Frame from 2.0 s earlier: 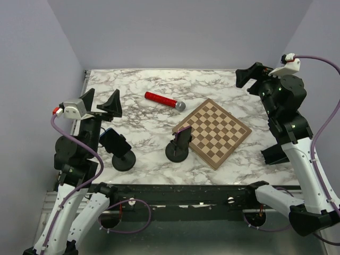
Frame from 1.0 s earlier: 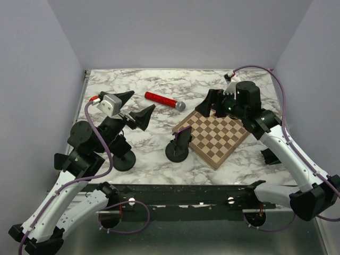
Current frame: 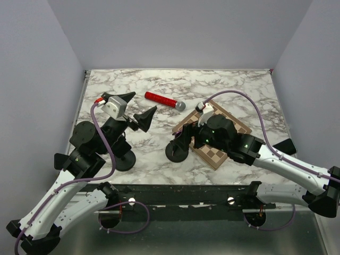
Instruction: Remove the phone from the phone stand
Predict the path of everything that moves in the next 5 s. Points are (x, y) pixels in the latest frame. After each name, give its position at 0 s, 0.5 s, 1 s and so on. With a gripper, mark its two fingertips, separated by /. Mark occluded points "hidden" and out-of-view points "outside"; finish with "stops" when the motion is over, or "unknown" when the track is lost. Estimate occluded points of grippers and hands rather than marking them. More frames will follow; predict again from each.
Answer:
robot's left gripper: (136, 92)/(156, 106) (142, 94)/(162, 106) (141, 95)/(161, 106) (157, 123)/(167, 133) (170, 136)/(176, 142) (172, 142)/(180, 149) (173, 142)/(179, 147) (175, 140)/(180, 144) (164, 143)/(176, 150) (167, 142)/(174, 146) (170, 138)/(178, 143)

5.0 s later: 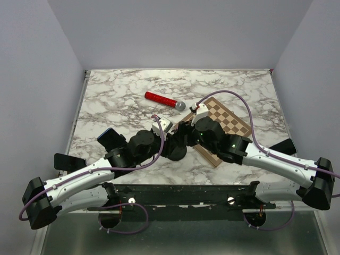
purple-edged phone: (183, 133) (182, 133) (182, 133) (181, 133) (181, 133) (181, 132) (181, 132) (179, 137) (182, 147) (196, 133) (205, 131)
robot's left gripper: (172, 138)/(178, 142) (173, 140)/(177, 143) (174, 140)/(177, 143) (174, 141)/(177, 144) (173, 141)/(177, 144) (172, 140)/(176, 143) (169, 140)/(173, 142) (169, 142)/(172, 144) (170, 142)/(173, 144) (163, 144)/(173, 150) (158, 121)/(173, 132)
robot's right gripper: (172, 136)/(186, 131) (172, 135)/(186, 129) (173, 134)/(186, 127) (173, 134)/(184, 126) (174, 136)/(183, 126) (174, 132)/(184, 126) (174, 131)/(186, 125) (173, 136)/(181, 126) (178, 147)/(184, 136) (193, 127)/(206, 123) (200, 125)/(216, 122)

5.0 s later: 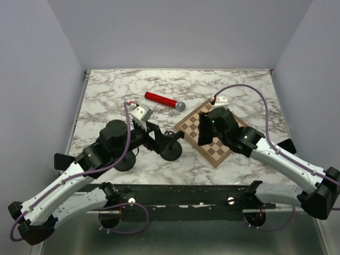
purple-edged phone: (205, 131) (214, 116) (226, 99) (229, 91) (226, 89) stops
robot's left gripper: (159, 126)/(173, 137) (144, 97)/(163, 109) (118, 103)/(140, 111) (119, 103)/(140, 110) (120, 103)/(141, 110) (123, 103)/(144, 110) (125, 103)/(146, 111) (123, 104)/(144, 111) (103, 103)/(128, 104) (75, 102)/(99, 95) (67, 106)/(89, 96)
robot's right gripper: (200, 126)/(215, 123) (212, 105)/(227, 105) (228, 84)/(241, 84) (225, 81)/(238, 81) (222, 85)/(234, 85) (219, 83)/(231, 82) (216, 82)/(231, 81) (217, 71)/(234, 74) (181, 92)/(197, 92) (136, 124)/(152, 115) (106, 143)/(124, 130)

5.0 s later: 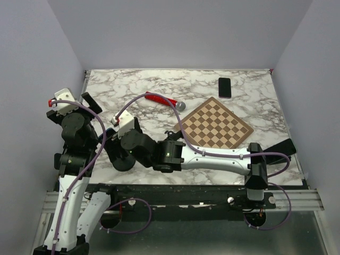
blue-edged phone: (114, 142) (114, 142) (114, 142) (114, 142) (115, 143) (128, 130) (137, 126) (140, 125) stops
black round-base phone stand: (122, 154) hidden hidden hidden hidden (129, 146) (131, 145) (134, 145) stops
robot's left gripper: (65, 107)/(87, 96) (60, 110)/(80, 97) (51, 118)/(69, 101) (49, 120)/(67, 102) (52, 117)/(71, 100) (66, 109)/(85, 96) (96, 125)/(113, 117) (118, 131)/(133, 129) (127, 132)/(136, 132) (134, 129)/(139, 130) (136, 131)/(137, 131)
robot's right gripper: (104, 146)/(123, 133) (102, 151)/(120, 137) (99, 147)/(117, 134) (100, 142)/(118, 131) (105, 139)/(120, 130) (118, 125)/(133, 117) (126, 121)/(140, 114) (129, 121)/(143, 114) stops

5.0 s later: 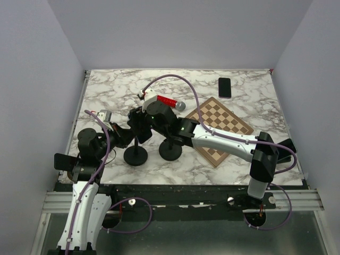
blue-edged phone: (140, 126) (141, 126) (142, 125) (149, 127) (153, 123) (159, 119) (189, 106) (214, 99) (238, 93) (240, 94) (238, 92)
black round-base phone stand: (136, 146) (135, 148) (136, 148) (135, 147) (139, 154) (141, 160) stops
robot's left gripper: (136, 131)/(137, 131) (137, 133)/(138, 133) (137, 132)/(138, 133) (136, 133)/(138, 133) (131, 140)/(137, 140) (120, 138)/(134, 138) (112, 106)/(130, 106) (114, 83)/(133, 84) (116, 89)/(137, 92) stops
robot's right gripper: (129, 121)/(143, 114) (132, 125)/(141, 115) (134, 127)/(137, 116) (139, 129)/(142, 121) (144, 122)/(150, 113) (147, 118)/(155, 110) (174, 97)/(189, 94) (217, 87)/(233, 88) (242, 76)/(255, 79) (236, 85)/(249, 87) (234, 87)/(246, 88)

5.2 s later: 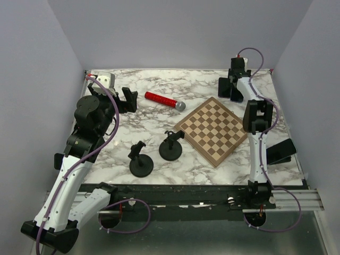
robot's left gripper: (115, 89)/(136, 91) (115, 89)/(136, 92) (115, 89)/(136, 92) (117, 90)/(138, 93) (119, 91)/(140, 94) (121, 91)/(142, 95) (124, 91)/(144, 96) (127, 92)/(148, 98) stops
robot's right gripper: (233, 86)/(245, 87) (231, 85)/(245, 86) (235, 80)/(250, 83) (231, 89)/(246, 96) (243, 94)/(258, 106) (268, 116)/(276, 133) (283, 129)/(290, 147) (282, 132)/(290, 149) (284, 138)/(292, 155) (286, 140)/(293, 157) (282, 140)/(290, 157)

